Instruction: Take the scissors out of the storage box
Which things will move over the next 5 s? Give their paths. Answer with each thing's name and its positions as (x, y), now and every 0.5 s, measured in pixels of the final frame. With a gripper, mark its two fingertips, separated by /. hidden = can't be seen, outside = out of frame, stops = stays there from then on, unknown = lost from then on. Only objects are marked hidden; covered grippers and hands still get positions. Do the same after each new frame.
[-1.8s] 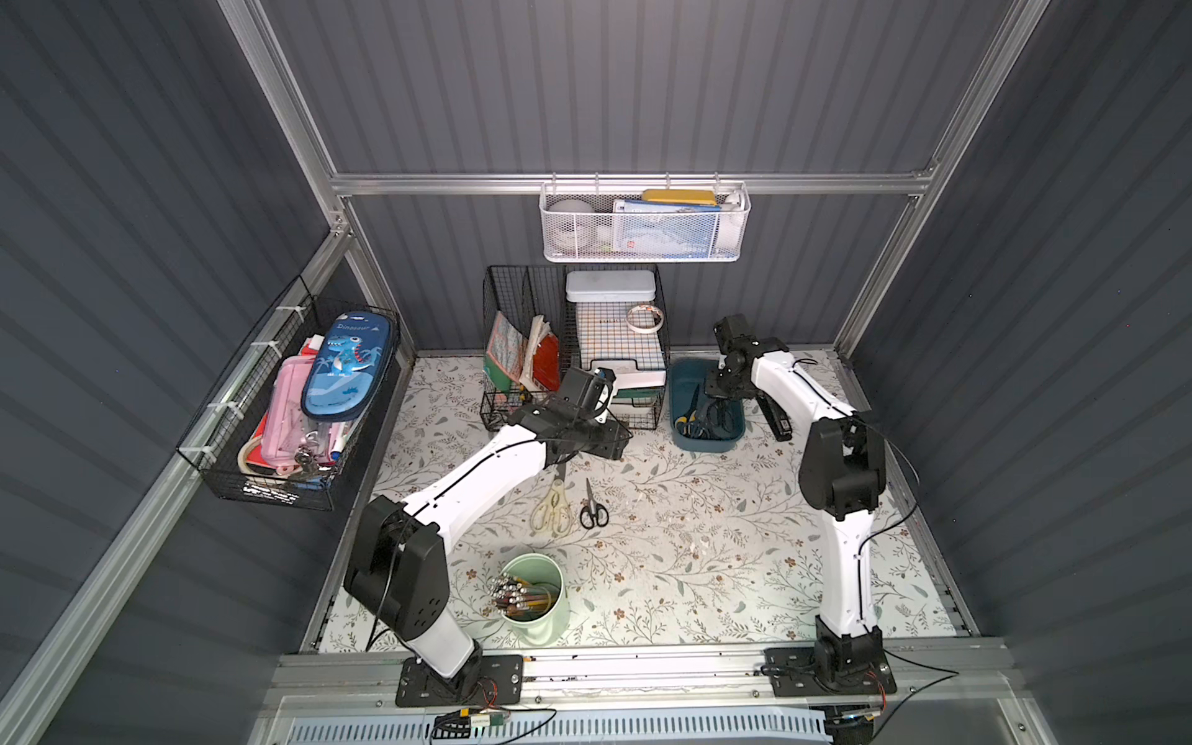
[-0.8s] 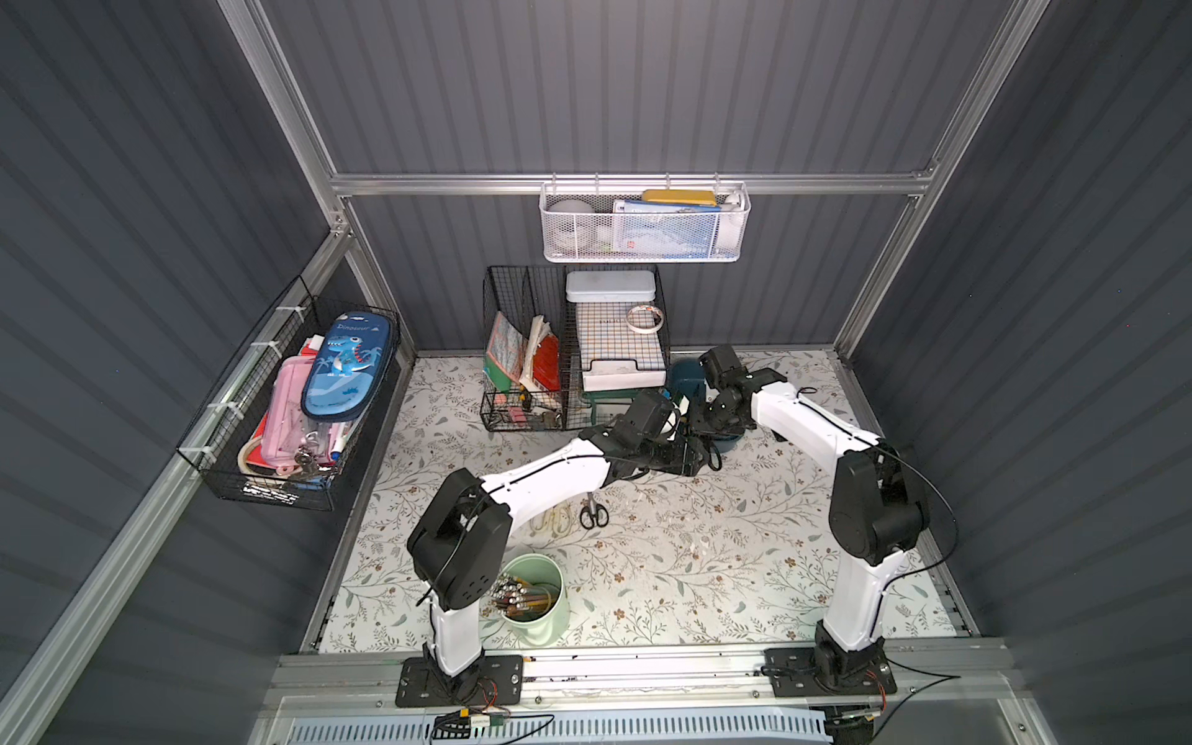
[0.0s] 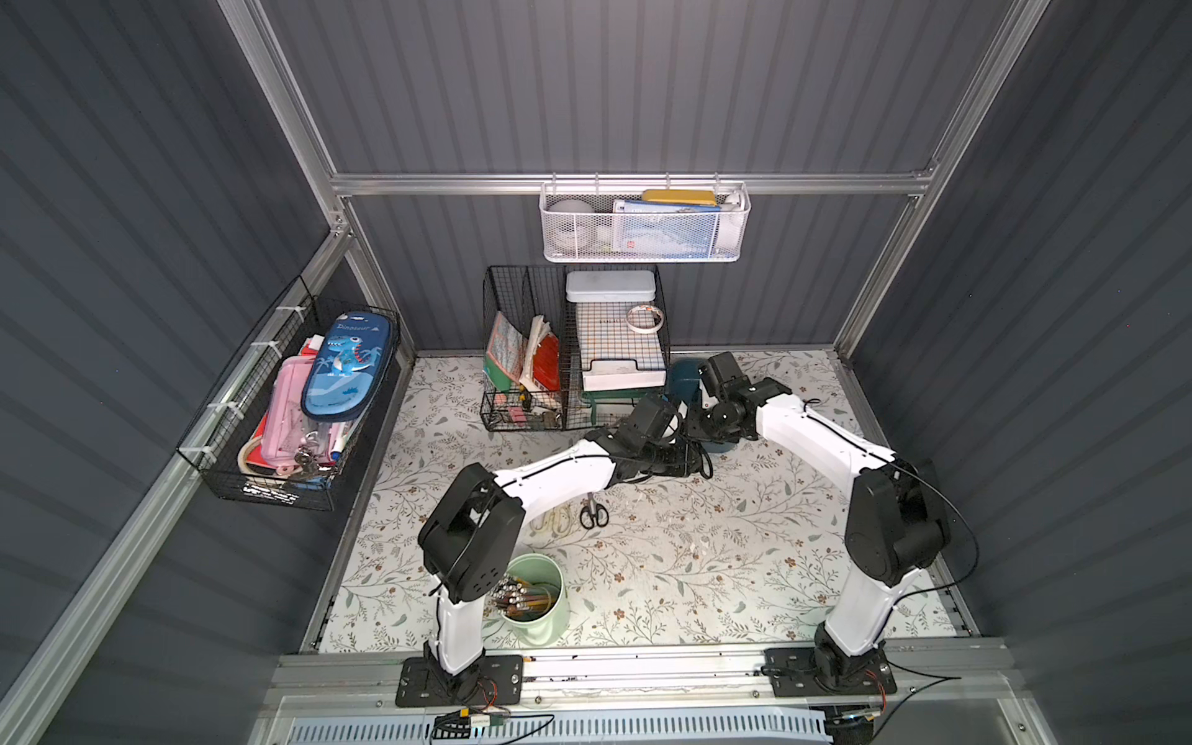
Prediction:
large black scissors: (702, 451) (690, 458) (679, 450) (675, 447) (672, 447) (672, 447) (676, 449) (640, 488) (628, 499) stops
left gripper: (697, 473)/(702, 458) (694, 485)/(696, 467) (674, 472)/(677, 454) (663, 466)/(664, 446) (663, 464)/(663, 447) (663, 464)/(663, 447) (654, 460)/(654, 445) (594, 446)/(594, 431) (577, 445)/(577, 430) stops
right gripper: (697, 436)/(704, 440) (694, 440)/(698, 447) (690, 435)/(691, 442) (682, 439)/(682, 446) (674, 443)/(674, 451) (676, 443)/(676, 451) (681, 443)/(681, 451) (644, 482)/(648, 490) (632, 492)/(637, 499) stops

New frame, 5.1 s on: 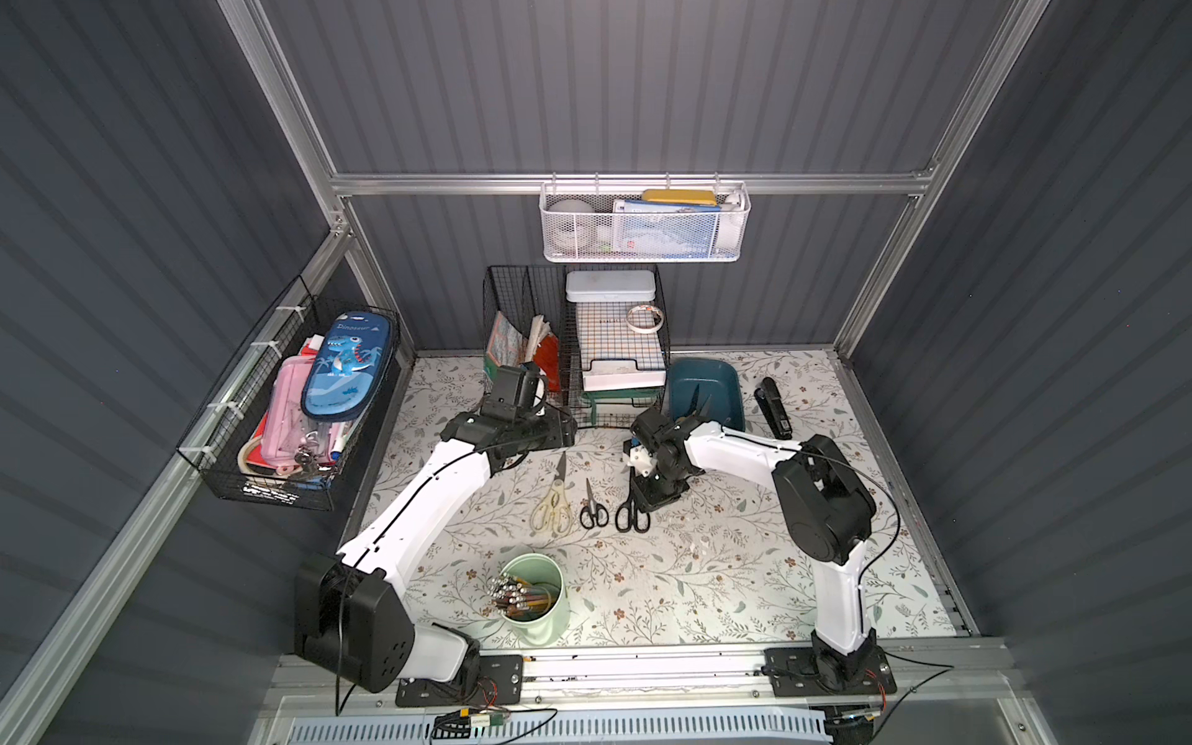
blue-handled scissors: (704, 417) (704, 417) (704, 417) (704, 417) (704, 417) (704, 417) (704, 417) (702, 415) (703, 414) (706, 410) (682, 479)
right gripper: (633, 495)/(644, 505) (694, 427)/(706, 436) (698, 413)/(711, 420) (697, 413)/(710, 418) (699, 407)/(712, 412) (700, 398)/(713, 402) (689, 417)/(702, 421) (691, 414)/(700, 417) (695, 414)/(704, 418) (701, 410)/(709, 414) (676, 482)/(684, 484)

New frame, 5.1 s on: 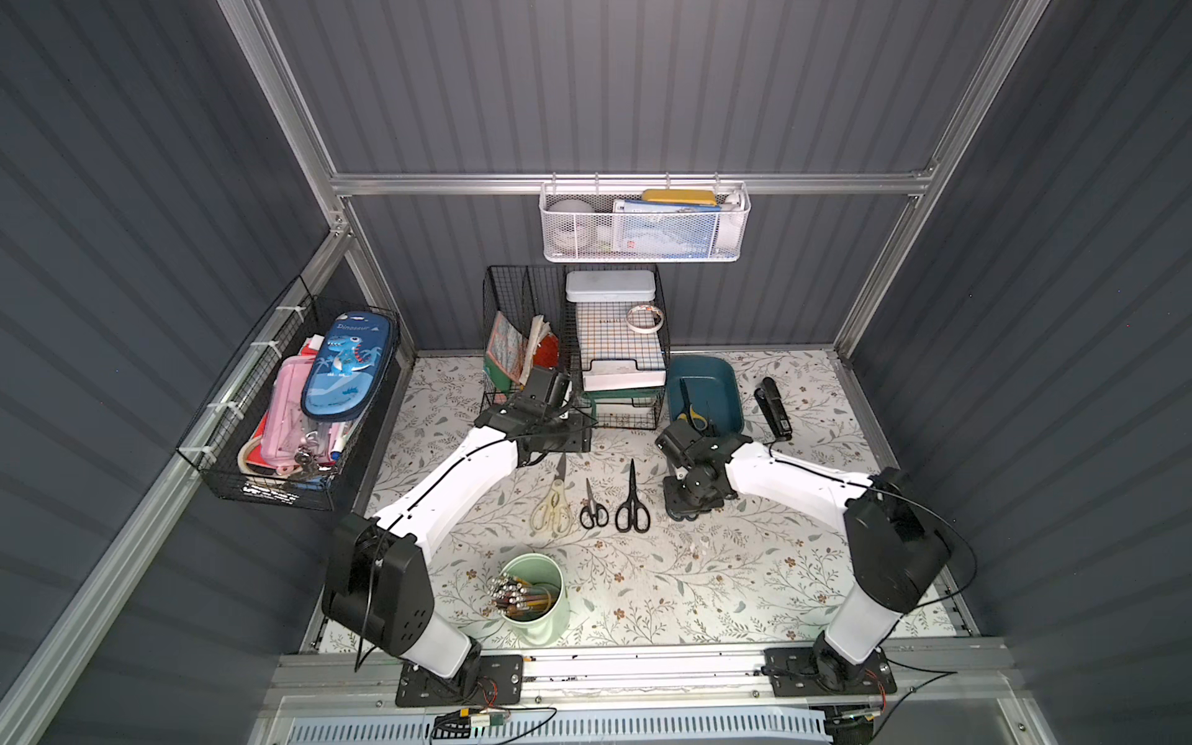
yellow-handled scissors: (691, 412) (691, 412) (691, 412) hidden (691, 412) (692, 412) (694, 412) (696, 412) (706, 428) (713, 455) (710, 503)
right gripper: (672, 494)/(680, 495) (663, 499)/(672, 501) (662, 491)/(678, 495) (680, 437)/(695, 440) (693, 407)/(708, 411) (688, 412)/(701, 415) (689, 413)/(699, 415) (693, 412)/(700, 414) (702, 431)/(710, 433) (708, 460)/(716, 462) (704, 507)/(713, 508)

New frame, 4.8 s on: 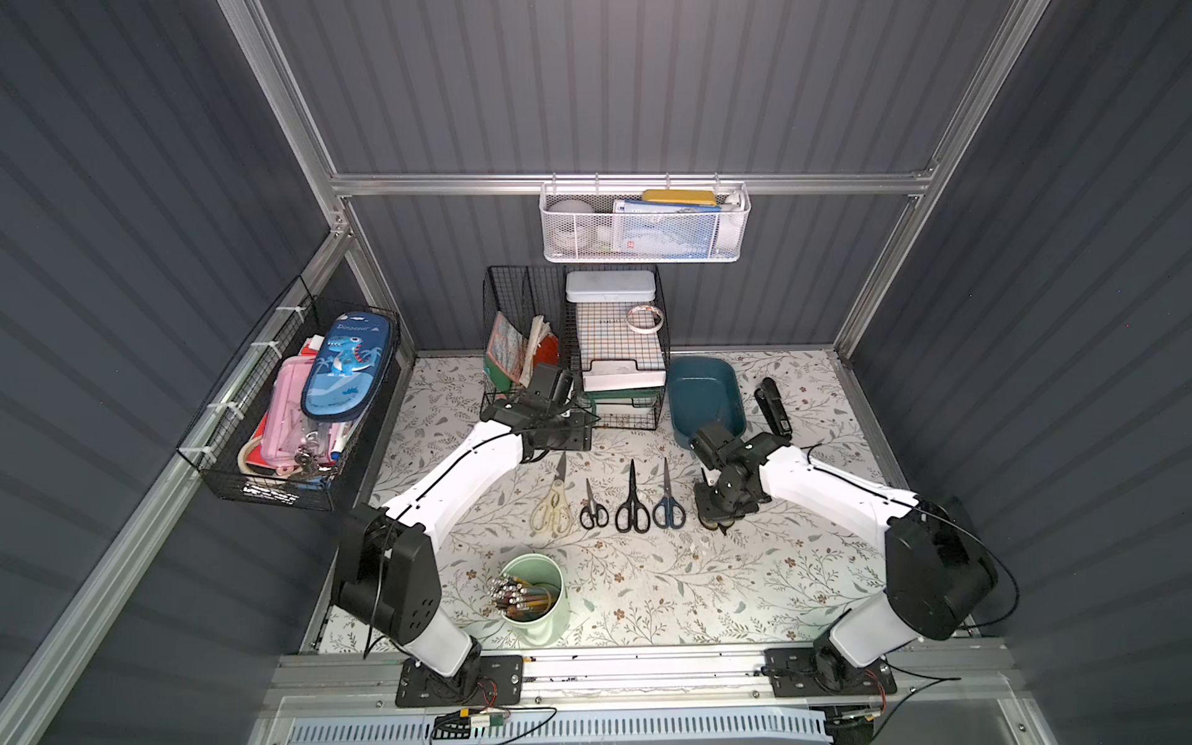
right gripper: (706, 505)/(713, 507) (700, 510)/(712, 512) (695, 508)/(713, 512) (704, 449)/(721, 453) (706, 429)/(722, 433) (706, 419)/(721, 423) (704, 417)/(718, 421) (703, 417)/(715, 421) (703, 410)/(715, 414) (702, 426)/(713, 430) (704, 421)/(713, 425)

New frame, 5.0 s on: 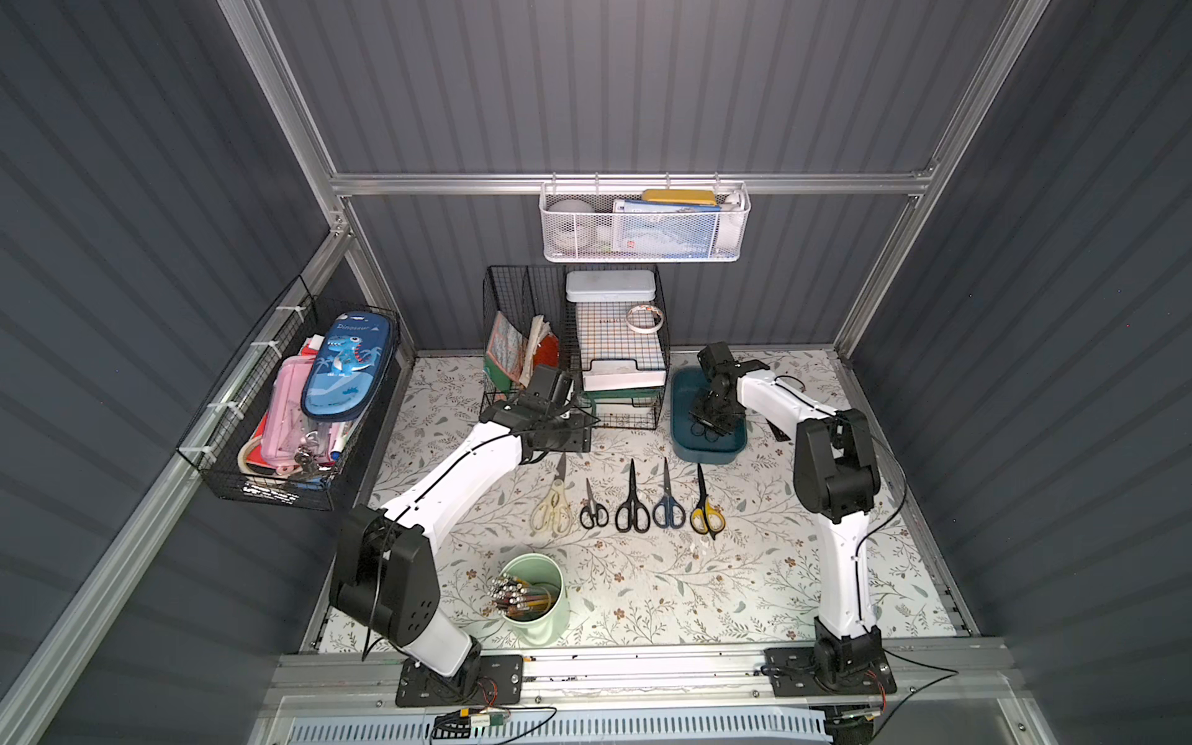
small dark-handled scissors: (710, 419) (715, 417) (717, 407) (719, 399) (723, 386) (738, 427) (744, 484) (741, 495) stops
left gripper: (589, 451)/(590, 436) (587, 451)/(589, 436) (585, 449)/(587, 434) (585, 449)/(587, 434) (585, 449)/(587, 434) (586, 447)/(588, 432) (587, 446)/(589, 431) (586, 445)/(588, 430) (564, 441)/(566, 426) (501, 429)/(504, 412) (502, 460)/(502, 438)
right gripper: (704, 421)/(713, 425) (710, 419)/(717, 423) (712, 411)/(720, 413) (715, 403)/(723, 405) (717, 391)/(724, 393) (732, 432)/(739, 434) (740, 486)/(748, 488) (736, 497)/(745, 499) (738, 491)/(750, 495) (758, 471)/(771, 481) (763, 472)/(776, 485)

